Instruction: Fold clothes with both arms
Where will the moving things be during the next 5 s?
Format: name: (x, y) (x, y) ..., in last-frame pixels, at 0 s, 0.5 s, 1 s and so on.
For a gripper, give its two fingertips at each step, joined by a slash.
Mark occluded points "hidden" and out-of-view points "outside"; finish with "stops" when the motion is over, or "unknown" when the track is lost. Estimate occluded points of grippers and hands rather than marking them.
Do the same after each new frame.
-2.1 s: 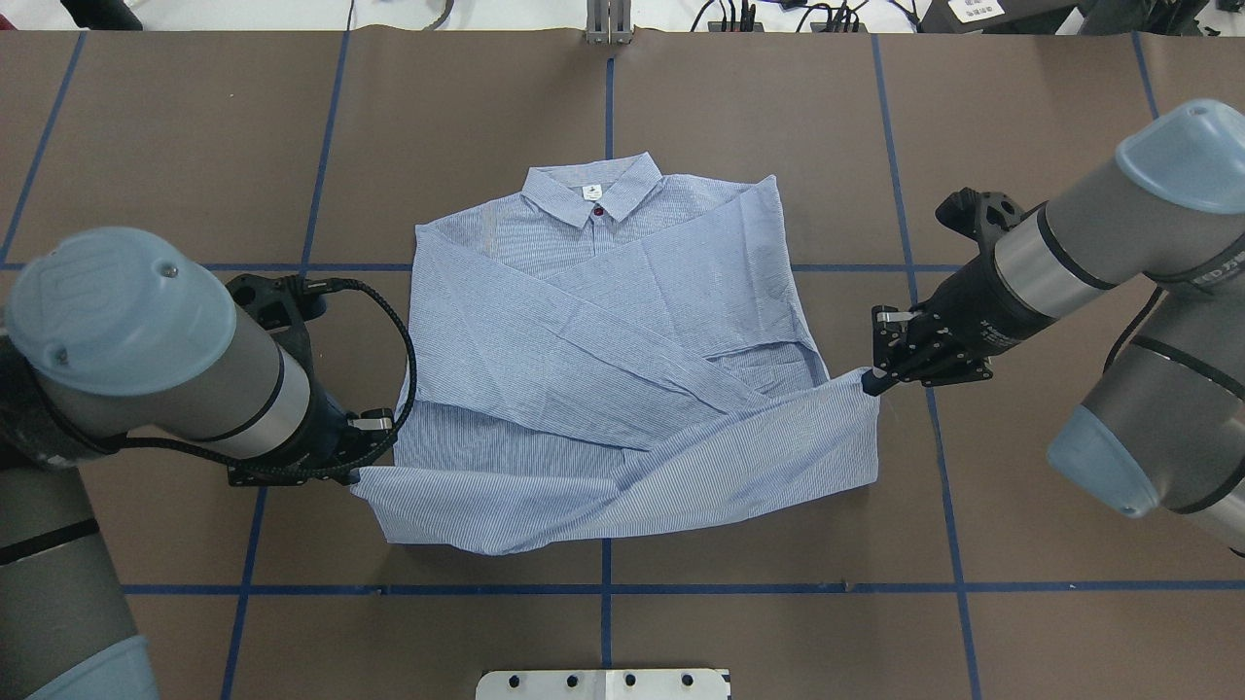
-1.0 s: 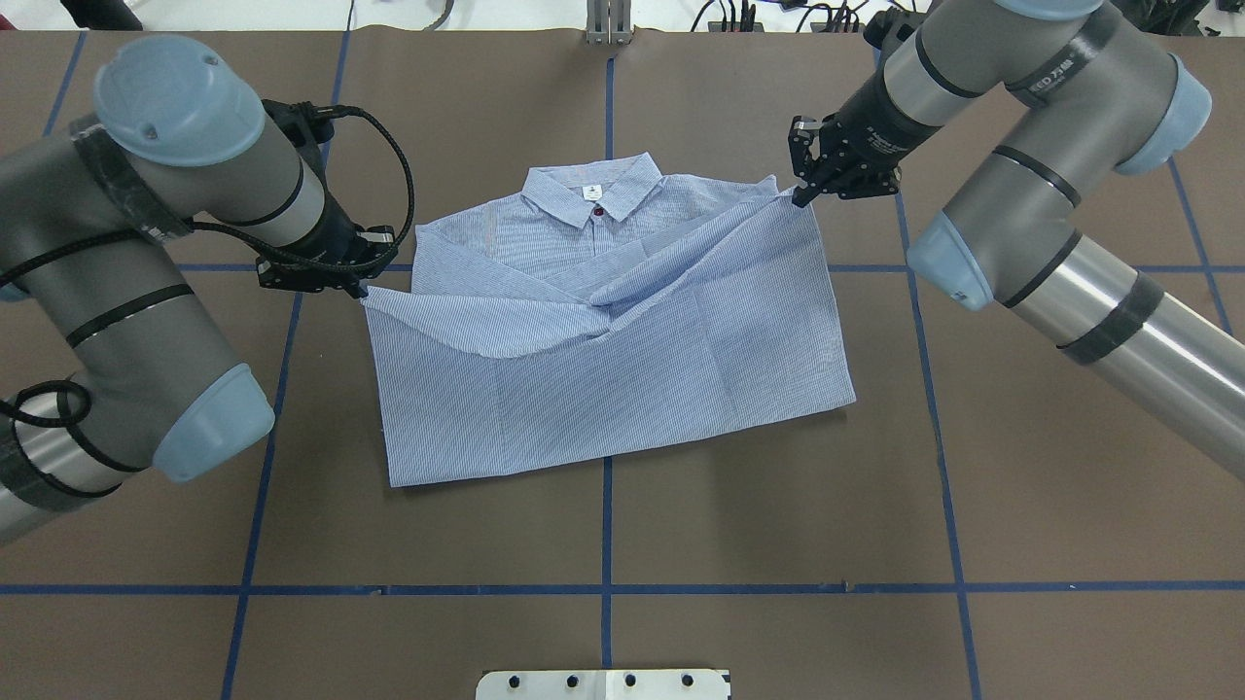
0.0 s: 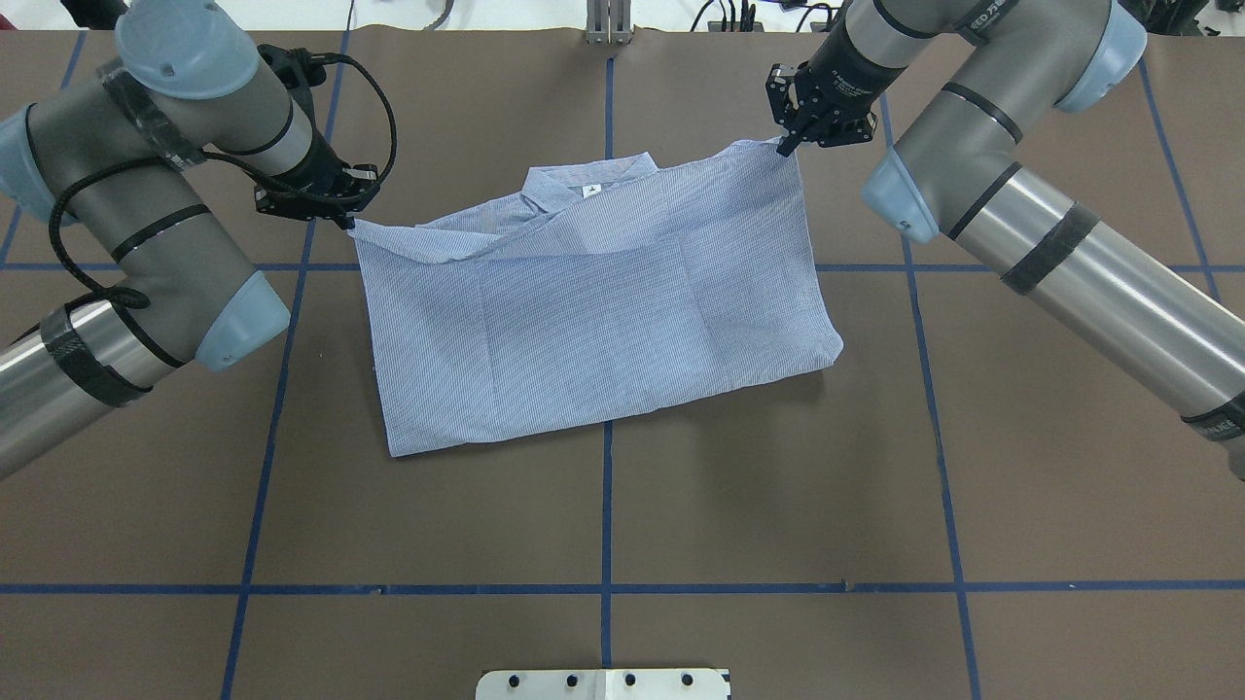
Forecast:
light blue striped shirt: (593, 301) (602, 296) (615, 301) (615, 301) (615, 301) (615, 301) (615, 301) (615, 301) (615, 301) (618, 304) (632, 314)
robot's left gripper: (350, 222)/(350, 222) (367, 214)/(367, 214) (362, 215)/(376, 213) (321, 202)/(385, 191) (307, 198)/(379, 185) (289, 202)/(368, 187) stops
robot's right gripper: (784, 151)/(784, 151) (798, 160)/(798, 160) (808, 169)/(808, 169) (803, 168)/(816, 174) (775, 154)/(835, 180) (780, 256)/(846, 278) (803, 344)/(871, 361) (802, 364)/(866, 378) (812, 354)/(861, 366) (832, 360)/(841, 363) (859, 386)/(859, 386)

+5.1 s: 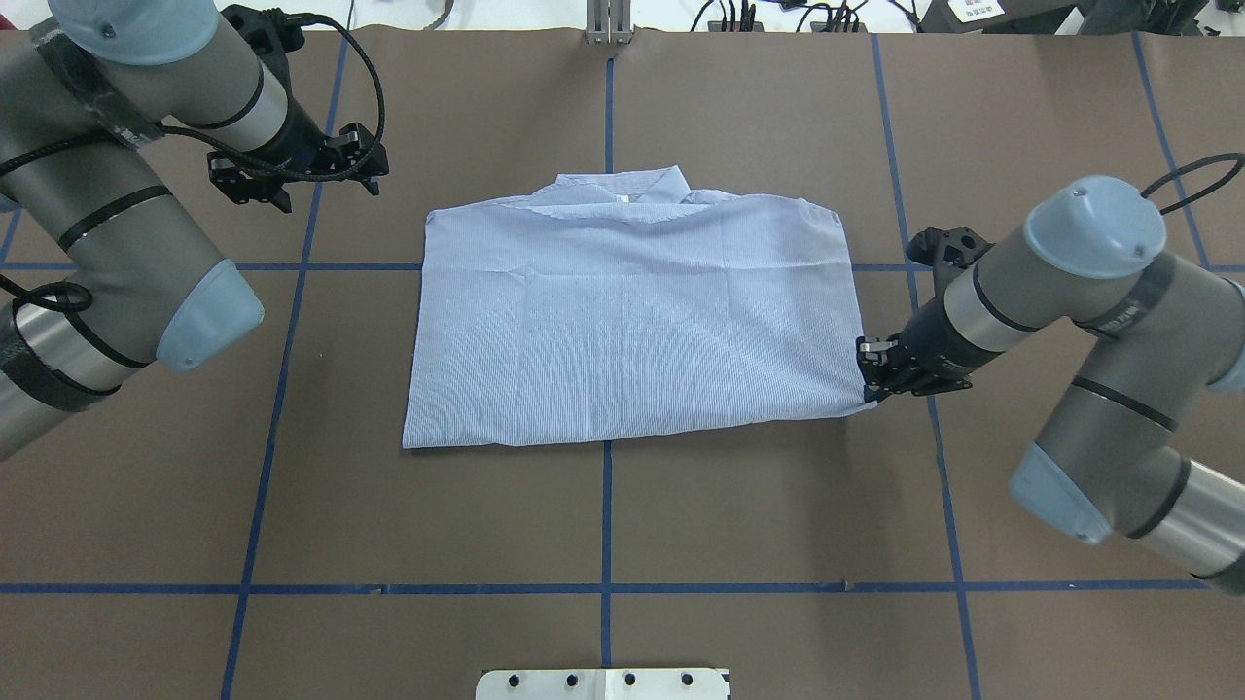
light blue striped shirt: (634, 315) (712, 388) (737, 460) (741, 474) stops
robot's left gripper: (292, 204)/(372, 189) (295, 205)/(375, 189) (313, 229)/(393, 212) (346, 287)/(425, 270) (439, 379)/(513, 351) (464, 433)/(534, 406) (459, 449)/(524, 425) (457, 452)/(515, 431) (461, 451)/(511, 433) (473, 450)/(502, 439) (486, 432)/(487, 432)
robot's right gripper: (869, 398)/(870, 398) (927, 529)/(928, 529) (914, 689)/(914, 689) (846, 566)/(899, 584) (799, 352)/(874, 392) (800, 320)/(874, 361) stops

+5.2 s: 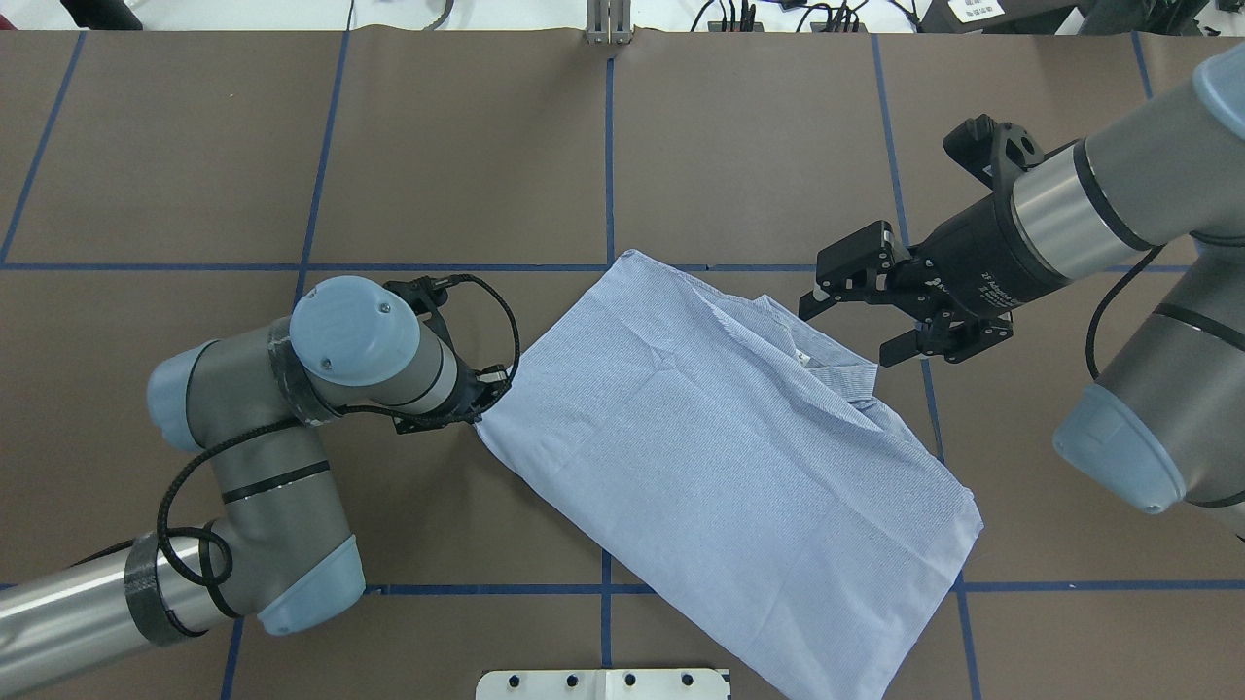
light blue striped shirt: (735, 471) (678, 443) (663, 423) (654, 389) (643, 371) (633, 352) (624, 338) stops
robot's left gripper: (474, 414)/(475, 413) (433, 337)/(434, 336) (458, 257)/(459, 257) (506, 181)/(507, 181) (506, 115)/(506, 115) (510, 104)/(526, 96) (473, 135)/(532, 105) (370, 193)/(437, 173) (345, 211)/(413, 192) stops
robot's right gripper: (802, 313)/(877, 355) (815, 294)/(888, 339) (820, 276)/(893, 321) (825, 262)/(897, 306) (827, 247)/(899, 292) (798, 252)/(870, 290) (762, 261)/(834, 277) (700, 298)/(770, 306) (684, 329)/(752, 331) (718, 327)/(786, 324) (753, 311)/(823, 304)

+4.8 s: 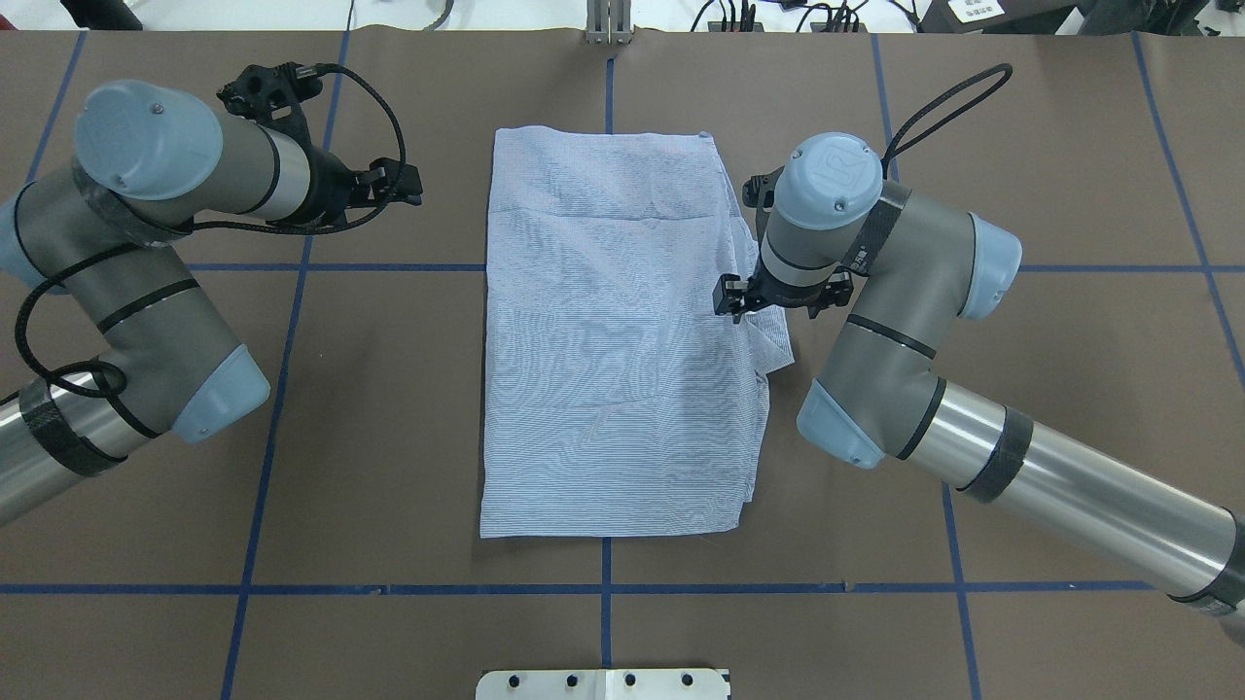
robot's left gripper: (348, 217)/(415, 197) (350, 214)/(418, 195) (373, 239)/(439, 211) (458, 401)/(521, 360) (485, 519)/(547, 477) (463, 539)/(523, 500) (473, 551)/(525, 518) (490, 542)/(519, 523) (488, 526)/(508, 513) (499, 517)/(503, 515) (507, 514)/(508, 513)
robot's right gripper: (738, 318)/(807, 312) (771, 307)/(843, 299) (753, 315)/(829, 309) (732, 373)/(812, 379) (714, 388)/(796, 397) (711, 388)/(793, 397) (708, 391)/(791, 401) (713, 387)/(796, 398) (717, 386)/(800, 397) (724, 388)/(806, 399) (721, 410)/(803, 428)

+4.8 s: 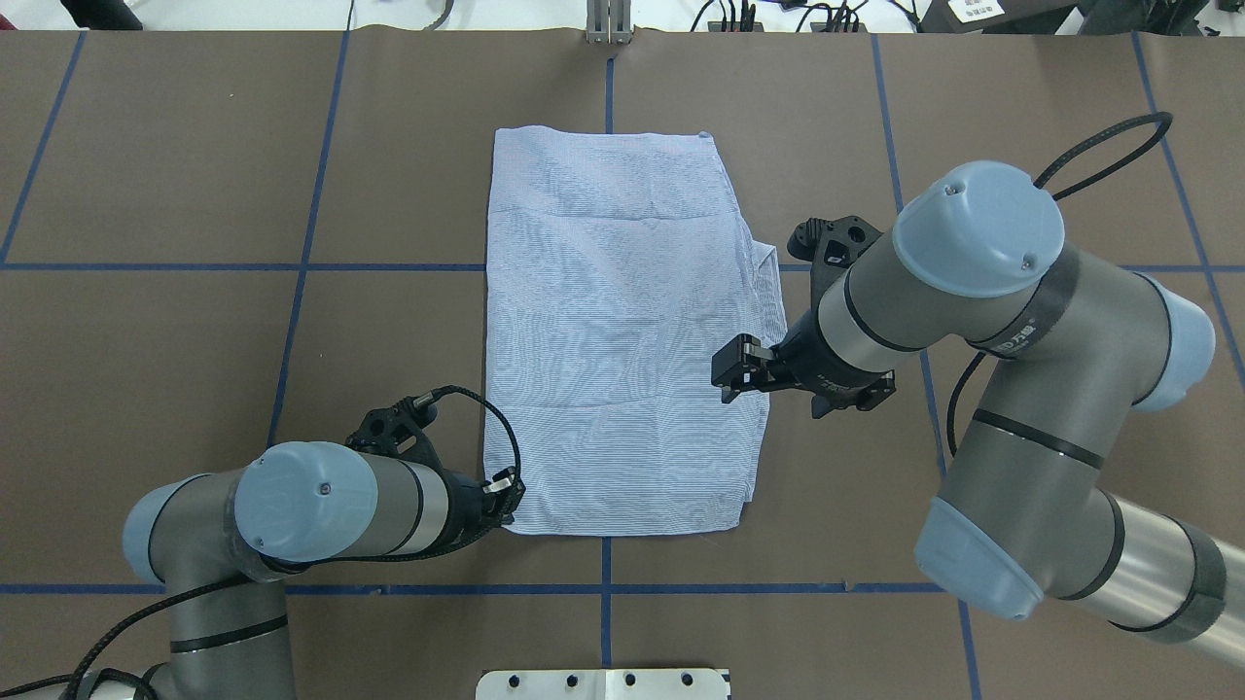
light blue striped shirt: (624, 338) (624, 338) (624, 338) (624, 338) (624, 338) (624, 338) (624, 338) (624, 338) (624, 338) (624, 343) (624, 368)
robot's left gripper: (506, 515)/(507, 514) (507, 513)/(508, 512) (504, 510)/(506, 509) (501, 508)/(503, 507) (501, 508)/(502, 507) (501, 508)/(503, 507) (500, 506)/(501, 505) (500, 506)/(501, 505) (500, 506)/(501, 505) (500, 505)/(501, 505) (484, 530)/(485, 529)
robot's right gripper: (727, 395)/(809, 408) (702, 452)/(783, 476) (712, 485)/(785, 515) (715, 483)/(782, 521) (699, 471)/(763, 513) (702, 472)/(765, 513) (707, 477)/(769, 517) (721, 487)/(751, 506) (735, 493)/(736, 494) (736, 488)/(738, 489) (740, 521)/(741, 522)

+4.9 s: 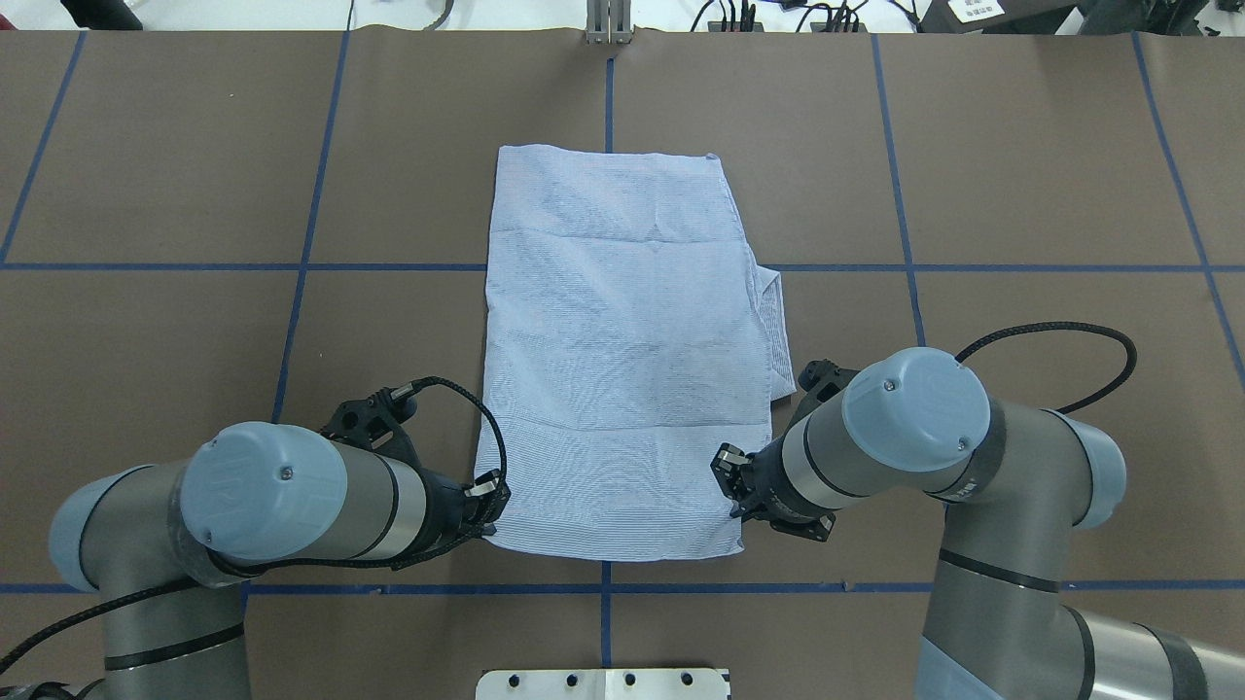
light blue striped shirt: (624, 360) (621, 424) (617, 487) (617, 505) (621, 482) (622, 468) (621, 460) stops
robot's left gripper: (487, 526)/(489, 525) (467, 598)/(468, 597) (427, 696)/(429, 695) (448, 580)/(449, 579) (471, 489)/(472, 488) (473, 411)/(474, 410) (483, 386)/(484, 385) (481, 375)/(482, 375) (454, 351)/(487, 330) (391, 321)/(457, 282) (347, 317)/(416, 283)
robot's right gripper: (738, 513)/(740, 514) (747, 610)/(749, 611) (776, 618)/(778, 619) (779, 549)/(781, 551) (742, 469)/(744, 470) (736, 419)/(738, 421) (715, 392)/(716, 393) (720, 379)/(723, 382) (692, 338)/(741, 379) (634, 371)/(702, 414) (622, 442)/(698, 457)

